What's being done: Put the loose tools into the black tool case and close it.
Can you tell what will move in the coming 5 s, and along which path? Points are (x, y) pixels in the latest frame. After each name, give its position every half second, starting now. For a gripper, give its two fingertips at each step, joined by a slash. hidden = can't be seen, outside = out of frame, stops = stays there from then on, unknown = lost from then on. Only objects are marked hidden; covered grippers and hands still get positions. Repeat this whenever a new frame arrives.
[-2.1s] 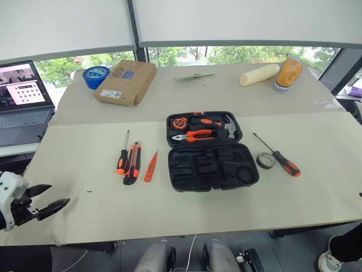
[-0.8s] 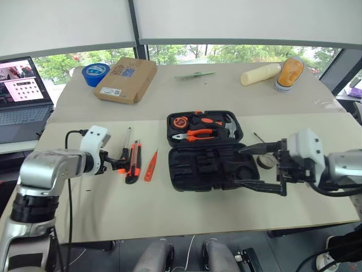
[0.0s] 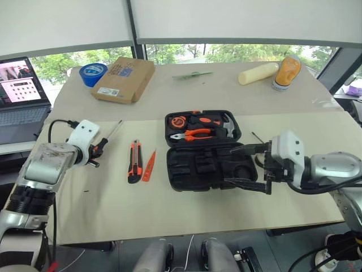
small black and orange screwdriver: (105, 141) (199, 138) (213, 150) (209, 149) (204, 147) (202, 151) (202, 151) (201, 151) (199, 151) stops
left gripper: (100, 147)/(103, 151) (182, 138)/(183, 145) (198, 147)/(199, 153) (196, 145)/(196, 152) (193, 142)/(193, 151) (194, 140)/(194, 150) (197, 145)/(197, 150) (198, 148)/(198, 152) (195, 147)/(195, 159) (189, 147)/(188, 169) (183, 146)/(182, 178)
right gripper: (230, 151)/(224, 180) (262, 155)/(246, 181) (276, 153)/(262, 176) (271, 152)/(257, 176) (264, 151)/(250, 175) (262, 153)/(249, 176) (261, 151)/(248, 173) (265, 152)/(250, 173) (276, 157)/(258, 175) (286, 162)/(269, 175) (293, 165)/(278, 173)

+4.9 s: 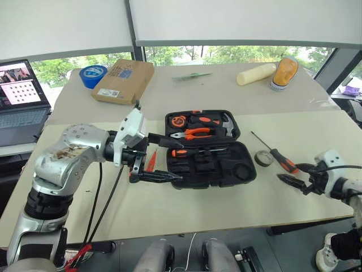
large black and orange screwdriver: (279, 155) (274, 149) (262, 125) (216, 154) (217, 152) (214, 154) stops
left gripper: (184, 146)/(183, 178) (179, 146)/(178, 177) (169, 144)/(169, 173) (171, 147)/(169, 176) (171, 147)/(170, 176) (172, 147)/(171, 176) (173, 146)/(172, 175) (174, 144)/(173, 172) (140, 150)/(148, 175) (97, 176)/(113, 195) (132, 157)/(150, 169)
right gripper: (295, 165)/(277, 175) (288, 157)/(278, 163) (281, 133)/(274, 141) (236, 147)/(236, 159) (235, 145)/(236, 158) (222, 146)/(223, 157) (211, 149)/(211, 154) (202, 151)/(203, 155) (219, 140)/(217, 155) (225, 146)/(221, 174) (218, 147)/(213, 175)

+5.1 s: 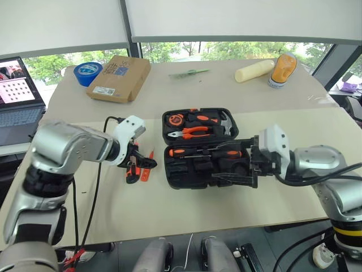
orange voltage tester pen: (150, 167) (151, 167) (155, 163) (174, 146) (191, 156) (192, 162) (191, 162) (190, 162) (193, 162) stops
left gripper: (139, 153)/(157, 164) (147, 159)/(158, 166) (155, 160)/(158, 164) (169, 142)/(170, 150) (187, 152)/(187, 159) (187, 157)/(189, 165) (185, 151)/(186, 164) (184, 142)/(184, 162) (188, 147)/(188, 160) (193, 159)/(192, 163) (191, 163)/(191, 167)
right gripper: (216, 147)/(212, 175) (217, 146)/(211, 175) (219, 148)/(213, 177) (228, 158)/(223, 186) (233, 157)/(226, 184) (233, 158)/(224, 183) stops

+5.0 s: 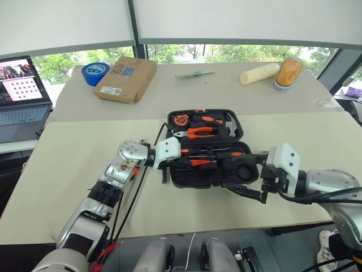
orange and black utility knife: (132, 162) (132, 162) (132, 162) (132, 162) (132, 162) (136, 152) (157, 146) (197, 166) (207, 174) stops
left gripper: (191, 163)/(191, 167) (195, 159)/(194, 163) (145, 145)/(151, 156) (86, 179)/(105, 192) (119, 158)/(136, 169) (130, 154)/(142, 160) (147, 147)/(156, 154) (184, 163)/(187, 174) (192, 168)/(193, 180) (191, 166)/(192, 176) (189, 164)/(189, 170)
right gripper: (232, 159)/(222, 184) (231, 158)/(222, 184) (225, 150)/(218, 176) (213, 149)/(210, 176) (210, 151)/(207, 179) (213, 152)/(210, 180) (227, 157)/(221, 183) (245, 165)/(235, 192) (249, 165)/(237, 190) (247, 163)/(236, 187) (246, 161)/(234, 184)

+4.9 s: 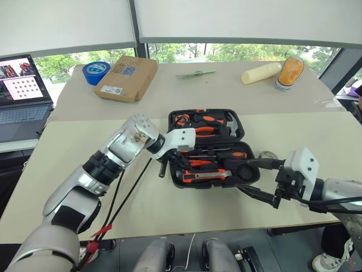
black electrical tape roll: (266, 160) (266, 160) (266, 160) (266, 160) (266, 160) (266, 160) (266, 160) (266, 160) (262, 160) (252, 161) (244, 169)
left gripper: (189, 163)/(190, 169) (187, 165)/(187, 171) (192, 167)/(192, 171) (201, 169)/(201, 173) (210, 171)/(209, 176) (180, 140)/(183, 164) (173, 147)/(173, 176) (176, 148)/(178, 177) (177, 149)/(178, 178) (180, 152)/(181, 183) (180, 153)/(182, 184)
right gripper: (245, 162)/(235, 185) (246, 160)/(234, 183) (245, 164)/(234, 188) (248, 166)/(236, 189) (251, 168)/(238, 190) (290, 172)/(272, 189) (288, 165)/(274, 184) (268, 157)/(259, 172) (260, 160)/(255, 168) (249, 164)/(248, 171) (242, 169)/(241, 179)

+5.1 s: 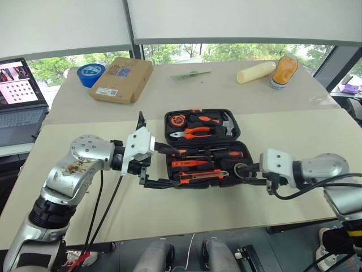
small black and orange screwdriver: (197, 152) (197, 152) (196, 152) (195, 152) (192, 153) (193, 153) (195, 152) (193, 161) stops
large black and orange screwdriver: (215, 155) (215, 155) (214, 156) (213, 157) (210, 158) (212, 158) (213, 158) (212, 167) stops
orange voltage tester pen: (192, 163) (192, 163) (190, 164) (189, 164) (186, 165) (187, 165) (188, 165) (186, 174) stops
orange and black utility knife: (203, 176) (203, 176) (201, 177) (199, 177) (196, 178) (197, 178) (198, 178) (196, 189) stops
black electrical tape roll: (242, 171) (243, 171) (242, 172) (240, 173) (238, 175) (239, 175) (240, 176) (239, 185) stops
black plastic tool case: (208, 150) (208, 150) (207, 150) (205, 150) (203, 151) (204, 151) (206, 151) (204, 160) stops
left gripper: (180, 153)/(182, 184) (177, 148)/(179, 177) (158, 156)/(161, 169) (161, 168)/(162, 175) (162, 179)/(162, 183) (163, 171)/(162, 175) (163, 163)/(162, 166) (159, 173)/(159, 177) (159, 182)/(159, 185) (153, 161)/(152, 164) (159, 146)/(158, 149)
right gripper: (240, 169)/(240, 180) (247, 161)/(243, 187) (261, 157)/(256, 170) (256, 164)/(254, 172) (250, 175)/(250, 178) (249, 165)/(249, 169) (248, 156)/(248, 160) (250, 168)/(251, 171) (259, 178)/(259, 181) (258, 160)/(258, 163) (246, 144)/(246, 148)

